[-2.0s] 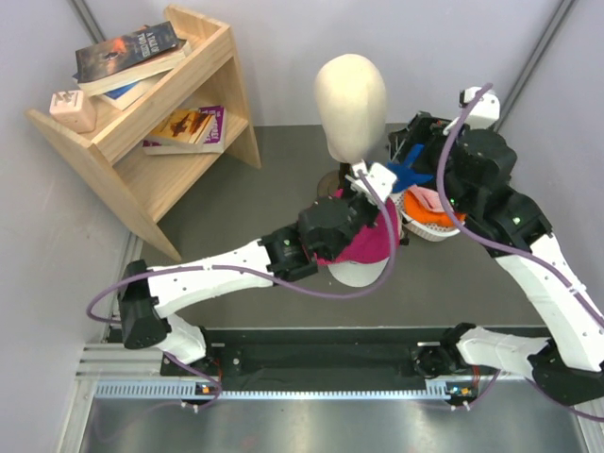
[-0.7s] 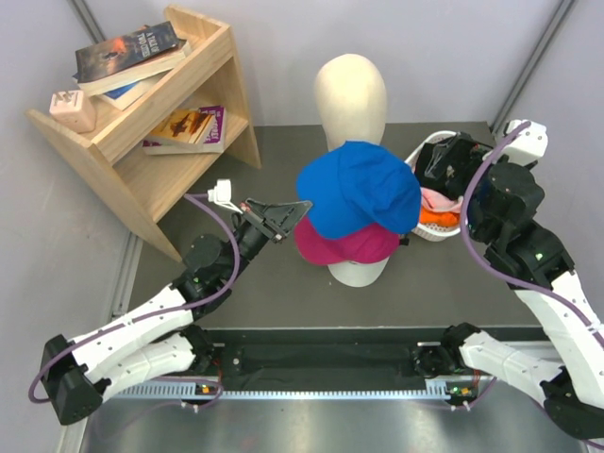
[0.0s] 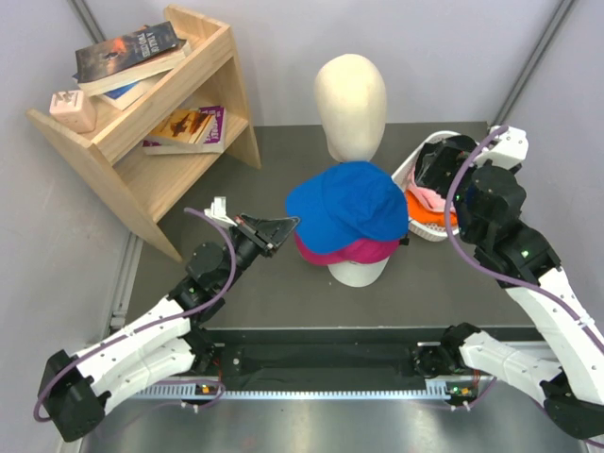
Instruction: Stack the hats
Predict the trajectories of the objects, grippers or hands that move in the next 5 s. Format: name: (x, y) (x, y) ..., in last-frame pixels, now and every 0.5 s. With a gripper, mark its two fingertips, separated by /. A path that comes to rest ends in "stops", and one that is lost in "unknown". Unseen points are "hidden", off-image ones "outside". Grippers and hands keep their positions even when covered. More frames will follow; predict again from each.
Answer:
blue cap: (347, 207) (344, 219) (343, 220) (341, 221) (341, 222) (341, 223) (343, 224) stops
robot's left gripper: (298, 218)/(298, 218) (291, 233)/(291, 233) (290, 233)/(290, 233) (287, 233)/(287, 233) (287, 233)/(287, 233) (288, 234)/(288, 234) (288, 231)/(288, 231) (287, 232)/(290, 231) (247, 239)/(271, 228) (235, 231)/(263, 223) (234, 234)/(263, 228)
robot's right gripper: (429, 156)/(470, 167) (412, 174)/(452, 182) (402, 186)/(437, 191) (405, 201)/(430, 207) (405, 208)/(410, 209) (407, 215)/(408, 215) (410, 220)/(410, 220) (412, 222)/(412, 222) (412, 219)/(438, 223) (444, 182)/(479, 190) (425, 145)/(454, 149)

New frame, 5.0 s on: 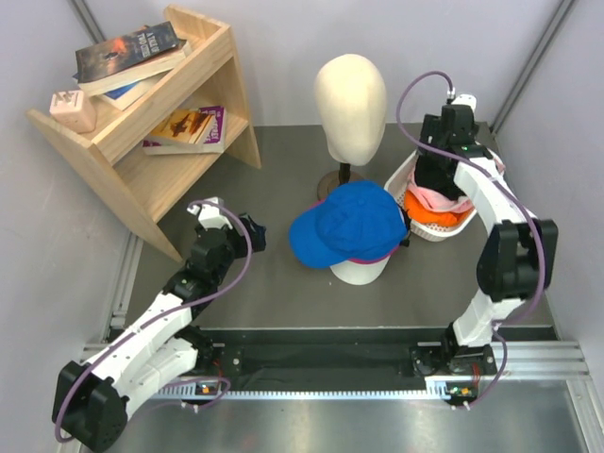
black cap with gold logo: (450, 168) (449, 167) (439, 168) (425, 168) (398, 182) (325, 246) (338, 276) (339, 283) (345, 267) (349, 236) (365, 224)
robot's left gripper: (234, 234)/(263, 227) (234, 236)/(263, 230) (235, 237)/(263, 231) (236, 236)/(265, 231) (242, 228)/(268, 227) (254, 224)/(276, 232) (280, 228)/(287, 255) (297, 232)/(292, 264) (303, 263)/(302, 265) (305, 253)/(305, 253) (325, 233)/(325, 233)
robot's right gripper: (426, 146)/(454, 151) (419, 152)/(440, 151) (437, 152)/(437, 152) (474, 110)/(474, 110) (417, 148)/(417, 148) (328, 221)/(328, 220) (345, 252)/(344, 251) (348, 262)/(348, 261) (340, 258)/(339, 258) (369, 187)/(380, 180) (448, 167)/(494, 177)

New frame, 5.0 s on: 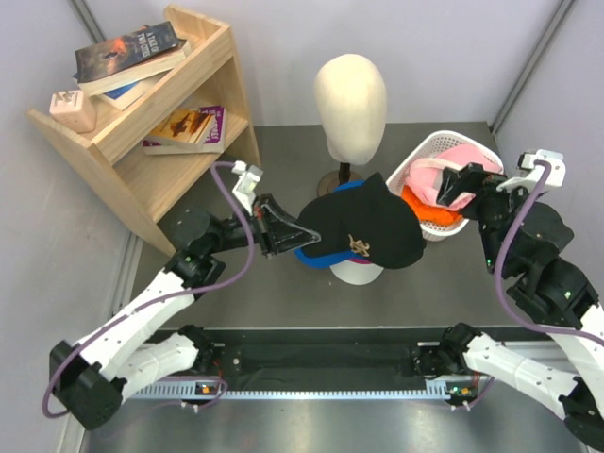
black cap with gold logo: (363, 225) (389, 207) (346, 205) (345, 218) (341, 267) (336, 295) (342, 284) (345, 260) (345, 270) (351, 280) (356, 291)
robot's left gripper: (321, 234)/(321, 235) (354, 216)/(354, 216) (312, 215)/(312, 215) (315, 222)/(315, 222) (293, 262)/(293, 262) (283, 282)/(283, 283) (290, 272)/(290, 273) (295, 260)/(295, 261) (293, 271)/(293, 272) (302, 278)/(301, 278) (308, 274)/(308, 275)
robot's right gripper: (447, 167)/(492, 176) (453, 168)/(499, 180) (451, 171)/(497, 182) (409, 190)/(450, 189) (405, 197)/(440, 186) (369, 269)/(375, 230) (366, 292)/(362, 253) (377, 259)/(377, 258) (406, 239)/(408, 235) (386, 307)/(383, 257) (392, 291)/(392, 284)

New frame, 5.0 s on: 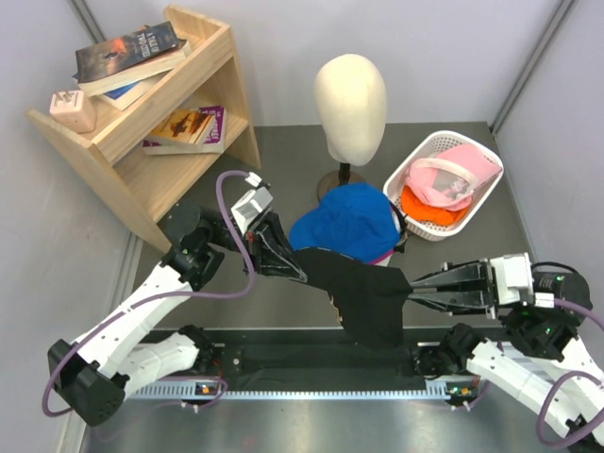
black cap with gold logo: (357, 292) (352, 262) (344, 222) (350, 208) (371, 198) (351, 194) (335, 210) stops
robot's left gripper: (309, 273)/(308, 274) (304, 255)/(304, 256) (300, 230)/(300, 231) (310, 221)/(310, 222) (339, 208)/(339, 208) (314, 206)/(314, 205) (299, 222)/(299, 221) stops
robot's right gripper: (395, 290)/(395, 287) (401, 234)/(402, 234) (439, 185)/(445, 182) (414, 181)/(441, 171) (425, 178)/(464, 173) (426, 181)/(465, 177) (417, 184)/(456, 180) (374, 208)/(398, 200) (371, 205)/(386, 199) (370, 204)/(381, 199) (377, 204)/(377, 204)

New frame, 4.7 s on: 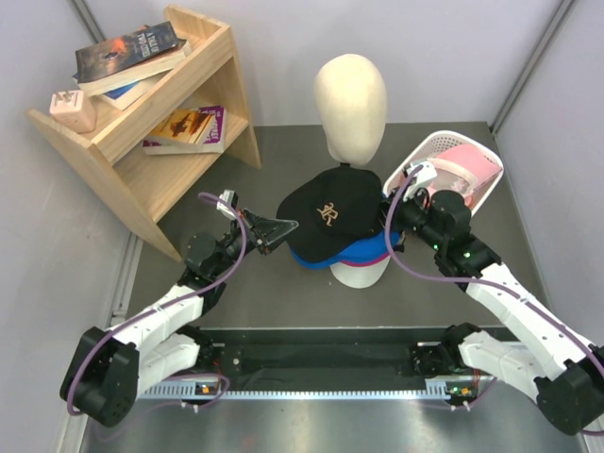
robot's right gripper: (373, 203)/(376, 202) (390, 205)/(391, 205) (377, 223)/(388, 219) (370, 222)/(384, 218) (373, 219)/(385, 215) (374, 216)/(387, 211) (383, 212)/(387, 211) (392, 224)/(396, 223) (393, 229)/(414, 225) (384, 203)/(399, 200) (390, 202)/(390, 202)

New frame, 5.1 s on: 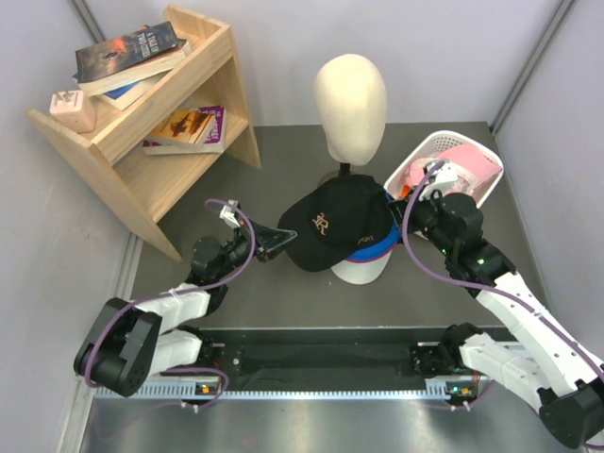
black cap with gold logo: (335, 222) (342, 221) (345, 222) (346, 220) (347, 217) (346, 215) (345, 214) (345, 215) (347, 214) (351, 213) (354, 214)
robot's left gripper: (296, 234)/(296, 232) (296, 233)/(296, 231) (299, 229)/(300, 227) (301, 225)/(301, 223) (301, 218)/(303, 216) (301, 210)/(303, 209) (301, 211)/(303, 210) (300, 210)/(303, 209) (302, 209)/(304, 207) (295, 214)/(303, 210) (279, 227)/(294, 221)
robot's right gripper: (391, 202)/(391, 202) (400, 208)/(401, 208) (404, 214)/(405, 214) (405, 219)/(405, 219) (399, 219)/(416, 219) (401, 206)/(417, 206) (389, 203)/(400, 202) (401, 204)/(401, 204) (405, 206)/(406, 206) (407, 207)/(408, 207) (410, 209)/(411, 209)

